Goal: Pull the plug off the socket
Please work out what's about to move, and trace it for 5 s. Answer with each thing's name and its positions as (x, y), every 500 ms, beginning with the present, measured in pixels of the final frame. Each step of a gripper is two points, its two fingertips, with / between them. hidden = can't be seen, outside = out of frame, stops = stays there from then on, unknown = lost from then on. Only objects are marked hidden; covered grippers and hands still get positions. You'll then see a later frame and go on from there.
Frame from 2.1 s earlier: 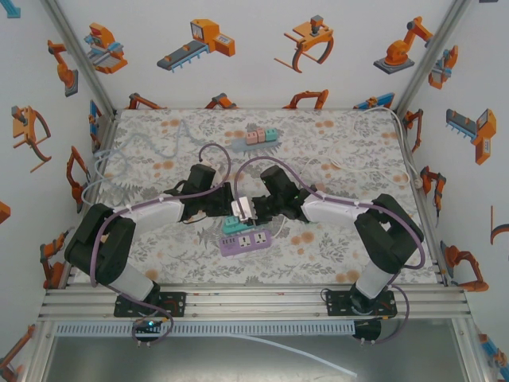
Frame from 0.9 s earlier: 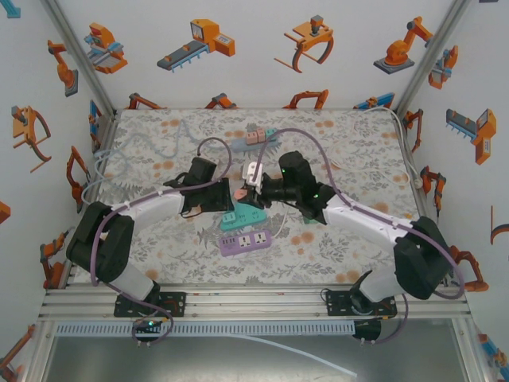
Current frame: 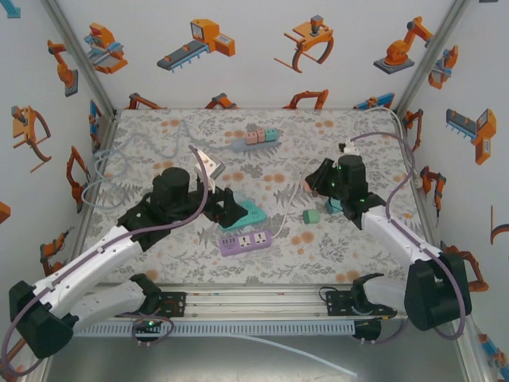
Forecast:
salmon pink cube plug: (308, 185) (301, 197) (300, 200) hidden hidden hidden hidden hidden hidden hidden hidden
teal cube plug: hidden hidden hidden hidden hidden (229, 217) (229, 220) (229, 228) stops
robot's left gripper: (231, 184)/(246, 198) (228, 186)/(244, 201) (218, 184)/(240, 198) (217, 183)/(239, 197) (199, 180)/(224, 189) (175, 189)/(201, 188) (173, 192)/(198, 191) (194, 200)/(216, 197) (221, 202)/(231, 199) (222, 208)/(231, 206) (222, 208)/(230, 206)
robot's right gripper: (313, 167)/(320, 169) (306, 180)/(312, 184) (303, 183)/(312, 187) (309, 184)/(320, 190) (282, 171)/(295, 167) (230, 223)/(230, 203) (220, 225)/(218, 214) (224, 234)/(220, 225) stops

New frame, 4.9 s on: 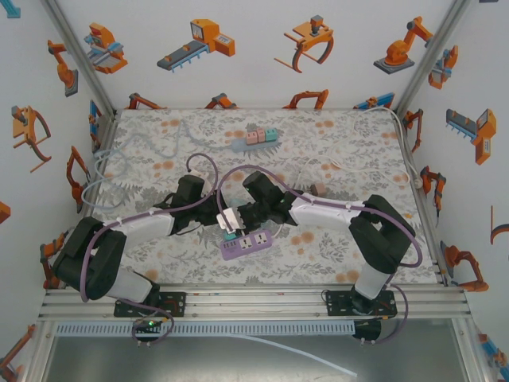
teal cube plug: (231, 232) (231, 228) (242, 211) (281, 193) (316, 212) (312, 232) stops
robot's left gripper: (221, 208)/(230, 206) (223, 206)/(231, 205) (215, 206)/(226, 204) (229, 199)/(240, 204) (225, 204)/(239, 219) (222, 205)/(239, 223) (222, 205)/(239, 223) (196, 195)/(221, 205) (185, 155)/(210, 149) (216, 128)/(230, 123) (229, 134)/(237, 131)
robot's right gripper: (226, 233)/(223, 225) (220, 230)/(217, 222) (224, 218)/(224, 208) (293, 163)/(299, 163) (325, 196)/(329, 201) (316, 219)/(320, 224) (317, 217)/(325, 226) (331, 186)/(343, 193) (291, 122)/(304, 126) (272, 111)/(283, 115) (269, 117)/(278, 122)

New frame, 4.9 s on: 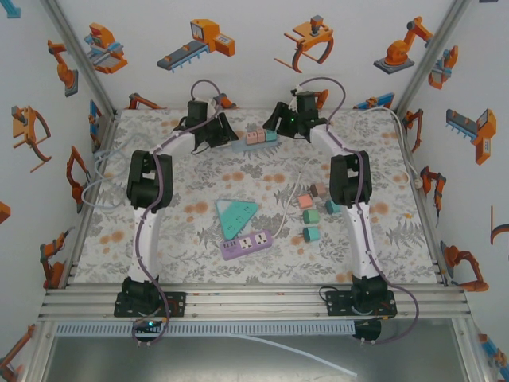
light blue power strip: (255, 143) (254, 153) (250, 171) (247, 185) stops
teal cube plug: (270, 135) (270, 144) (266, 163) (263, 177) stops
dusty pink cube plug: (261, 135) (260, 146) (256, 164) (253, 177) stops
pink cube plug: (251, 138) (251, 149) (246, 168) (243, 181) stops
robot's left gripper: (226, 131)/(236, 128) (228, 146)/(235, 143) (219, 171)/(226, 168) (216, 174)/(224, 171) (225, 161)/(235, 160) (231, 166)/(240, 164) (233, 172)/(240, 170) stops
robot's right gripper: (268, 116)/(278, 120) (269, 126)/(278, 131) (263, 153)/(272, 159) (264, 149)/(276, 153) (259, 164)/(263, 149) (260, 185)/(259, 169) (257, 183)/(255, 168) (255, 184)/(253, 170) (255, 183)/(253, 170) (254, 177)/(253, 170) (254, 176)/(253, 169)

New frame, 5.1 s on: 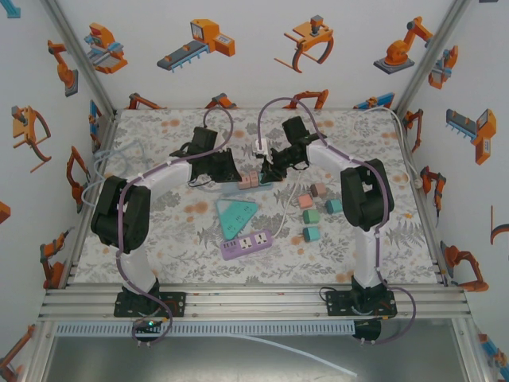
teal cube plug: (264, 177) (264, 177) (265, 176) (275, 158) (308, 155) (323, 165) (317, 171) stops
robot's left gripper: (236, 169)/(241, 168) (236, 169)/(241, 168) (236, 169)/(241, 168) (232, 169)/(242, 168) (231, 154)/(247, 153) (227, 158)/(247, 162) (226, 164)/(246, 170) (223, 162)/(245, 164) (226, 160)/(245, 157) (230, 161)/(240, 158) (234, 168)/(241, 166)
robot's right gripper: (254, 176)/(253, 169) (254, 176)/(253, 169) (253, 171)/(253, 164) (254, 150)/(255, 143) (332, 128)/(336, 131) (332, 154)/(335, 159) (324, 156)/(330, 164) (326, 145)/(336, 151) (265, 151)/(278, 131) (256, 174)/(257, 151) (247, 180)/(245, 161)

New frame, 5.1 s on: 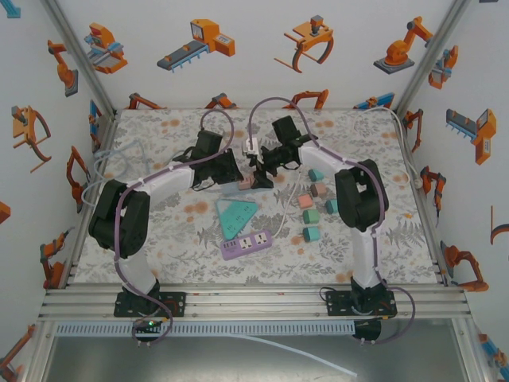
dusty pink cube plug: (254, 180) (254, 180) (254, 180) (255, 181) (256, 182) (257, 182) (260, 177) (260, 171) (260, 164) (259, 158) (300, 151)
robot's left gripper: (234, 168)/(241, 166) (235, 168)/(241, 167) (236, 169)/(242, 168) (238, 170)/(244, 169) (239, 171)/(244, 170) (239, 171)/(245, 170) (242, 167)/(247, 166) (246, 171)/(251, 170) (246, 170)/(252, 169) (246, 169)/(253, 168) (244, 163)/(254, 161)
robot's right gripper: (245, 181)/(244, 163) (245, 183)/(244, 171) (245, 182)/(244, 172) (246, 183)/(245, 173) (247, 183)/(245, 174) (247, 183)/(246, 173) (249, 177)/(249, 167) (251, 180)/(252, 171) (248, 176)/(247, 165) (250, 158)/(251, 146) (312, 119)/(322, 121)

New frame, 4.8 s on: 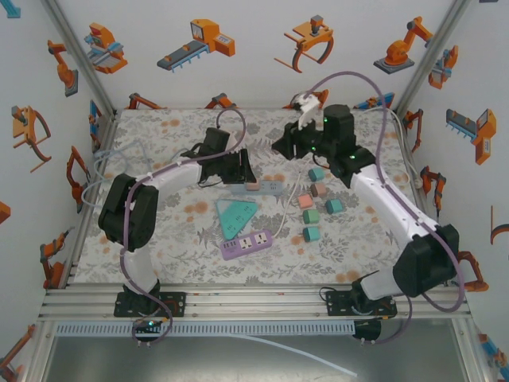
dusty pink cube plug: (279, 148) (339, 159) (339, 176) (336, 173) (336, 173) hidden hidden hidden hidden hidden hidden
robot's left gripper: (244, 170)/(255, 168) (252, 154)/(261, 157) (249, 170)/(258, 175) (247, 169)/(258, 175) (244, 171)/(257, 176) (217, 163)/(232, 163) (207, 171)/(223, 170) (206, 174)/(222, 173) (222, 171)/(231, 169) (227, 177)/(235, 176) (230, 178)/(238, 177)
robot's right gripper: (274, 131)/(283, 126) (348, 140)/(355, 149) (348, 165)/(353, 175) (346, 162)/(351, 173) (350, 152)/(358, 167) (289, 129)/(299, 128) (239, 167)/(242, 157) (241, 183)/(243, 172) (243, 185)/(243, 178) stops

